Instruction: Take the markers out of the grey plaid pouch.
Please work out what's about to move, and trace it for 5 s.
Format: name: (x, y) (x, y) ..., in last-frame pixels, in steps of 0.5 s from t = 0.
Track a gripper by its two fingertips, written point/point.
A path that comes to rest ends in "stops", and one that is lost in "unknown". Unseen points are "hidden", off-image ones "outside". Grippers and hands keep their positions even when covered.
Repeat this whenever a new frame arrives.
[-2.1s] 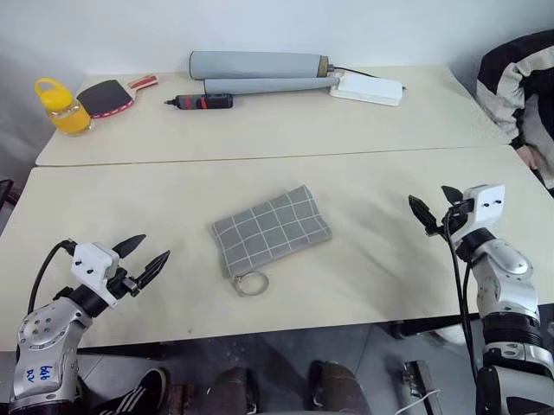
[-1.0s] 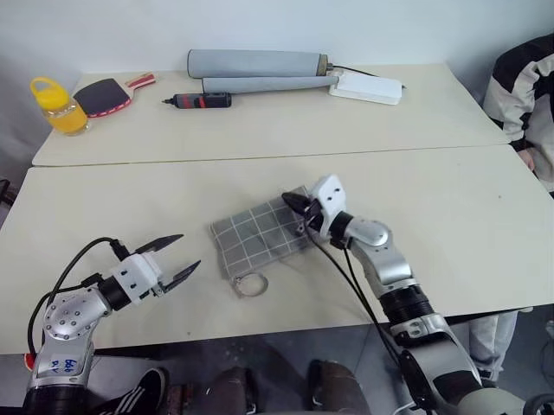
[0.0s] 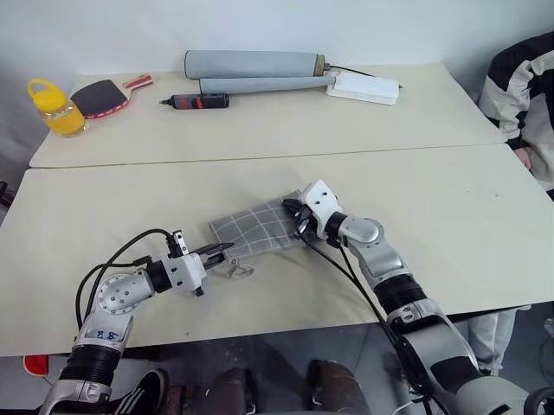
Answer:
grey plaid pouch: (263, 227) (276, 221) (285, 216) (284, 216) (282, 216) (281, 216) (282, 212) (284, 209) (285, 209) (288, 207) (303, 215)
left gripper: (235, 244)/(227, 255) (245, 239)/(239, 250) (251, 234)/(245, 245) (247, 232)/(241, 243) (243, 230)/(236, 241) (243, 229)/(236, 241) (243, 224)/(238, 235) (246, 220)/(242, 230) (249, 218)/(246, 228) (250, 214)/(250, 225) (270, 223)/(270, 230)
right gripper: (287, 208)/(282, 201) (286, 250)/(288, 232) (295, 274)/(301, 251) (320, 253)/(324, 240) (345, 233)/(347, 228) (352, 228)/(360, 215) (325, 224)/(330, 215) (298, 224)/(301, 218) (287, 221)/(291, 215) (286, 216)/(293, 206) (289, 222)/(295, 212)

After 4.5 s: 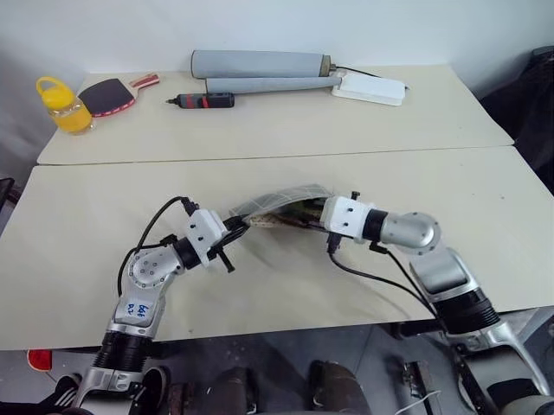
grey plaid pouch: (288, 207) (303, 215) (315, 221) (317, 221) (319, 221) (320, 222) (321, 223) (320, 222) (309, 214) (299, 207) (296, 202)
green highlighter: hidden hidden hidden hidden hidden hidden hidden hidden hidden (315, 165) (313, 183)
black marker with red cap: hidden hidden hidden hidden hidden hidden hidden hidden hidden (302, 171) (300, 189)
left gripper: (250, 214)/(250, 225) (270, 223)/(270, 230) (285, 229)/(285, 234) (283, 229)/(284, 234) (282, 228)/(283, 233) (283, 229)/(284, 235) (284, 230)/(285, 237) (282, 229)/(284, 236) (268, 220)/(270, 226) (254, 210)/(256, 216) (250, 208)/(253, 214)
right gripper: (286, 216)/(293, 206) (289, 222)/(295, 212) (293, 228)/(296, 217) (291, 228)/(296, 218) (287, 227)/(292, 220) (290, 228)/(294, 220) (293, 229)/(296, 220) (296, 224)/(300, 215) (301, 204)/(307, 190) (305, 183)/(314, 165) (303, 196)/(309, 178)

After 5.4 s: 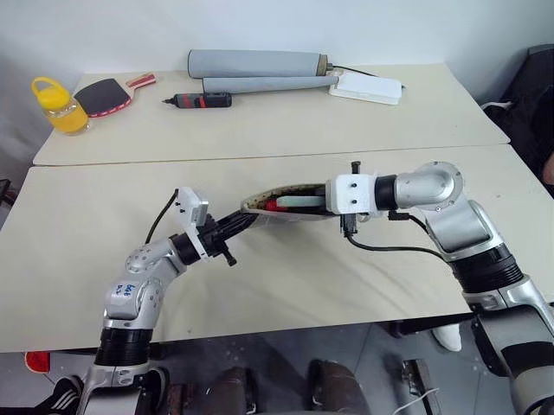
grey plaid pouch: (300, 204) (302, 210) (303, 212) (318, 217) (320, 228) (320, 230) (322, 231) (323, 231) (324, 224) (295, 202) (290, 201)
green highlighter: (310, 201) (307, 211) (306, 211) hidden hidden hidden hidden hidden (328, 220) (365, 140) (409, 205)
left gripper: (255, 209)/(258, 215) (259, 214)/(262, 221) (265, 218)/(268, 225) (279, 224)/(280, 230) (286, 230)/(285, 236) (287, 233)/(286, 238) (287, 233)/(286, 239) (287, 233)/(286, 239) (287, 230)/(286, 235) (256, 212)/(254, 217) (255, 216)/(252, 221)
right gripper: (295, 210)/(300, 195) (286, 220)/(285, 203) (288, 219)/(289, 206) (296, 222)/(300, 212) (307, 232)/(310, 220) (309, 236)/(313, 224) (311, 239)/(314, 227) (311, 237)/(314, 228) (319, 229)/(322, 217) (355, 146)/(365, 130) (399, 210)/(405, 200)

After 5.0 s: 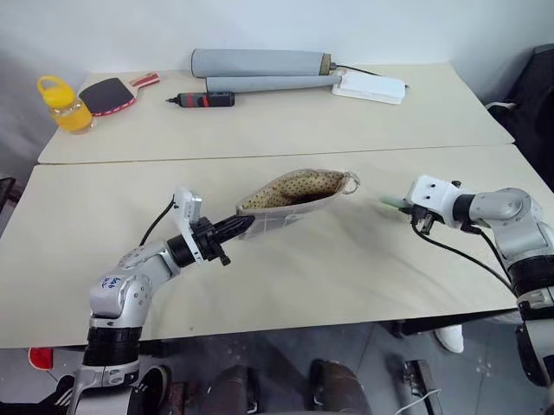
grey plaid pouch: (290, 201) (294, 202) (301, 205) (308, 223) (314, 240) (317, 239) (318, 243) (318, 245) (319, 242) (300, 223) (249, 190)
green highlighter: (409, 205) (409, 209) (407, 222) (408, 224) (410, 225) hidden hidden hidden hidden hidden hidden
black marker with red cap: hidden hidden hidden hidden hidden hidden hidden hidden hidden (317, 228) (328, 214)
left gripper: (255, 216)/(252, 221) (259, 217)/(255, 222) (266, 217)/(262, 222) (270, 231)/(267, 236) (274, 243)/(270, 247) (280, 244)/(276, 248) (281, 247)/(278, 252) (281, 248)/(278, 253) (282, 246)/(280, 251) (265, 230)/(262, 236) (217, 200)/(218, 207)
right gripper: (399, 210)/(405, 200) (383, 192)/(391, 172) (318, 176)/(319, 166) (326, 214)/(327, 206) (332, 239)/(334, 233) (315, 248)/(313, 235) (315, 250)/(316, 238) (307, 250)/(308, 240) (308, 245)/(307, 235) (316, 232)/(313, 220) (324, 217)/(325, 207)

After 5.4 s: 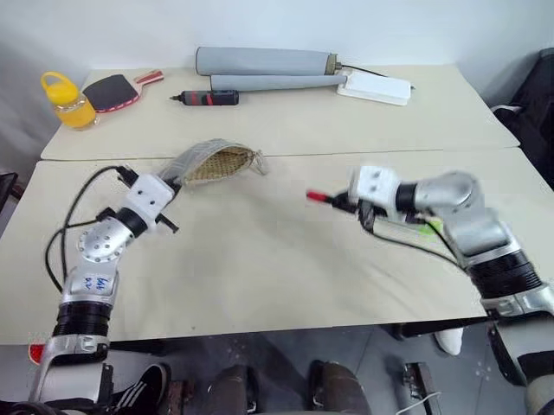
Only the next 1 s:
grey plaid pouch: (208, 164) (215, 174) (222, 177)
black marker with red cap: (338, 202) (333, 213) (337, 212)
left gripper: (178, 176)/(182, 183) (192, 194)/(210, 208) (165, 212)/(188, 227)
right gripper: (331, 205)/(335, 196) (328, 224)/(333, 199) (340, 242)/(350, 217)

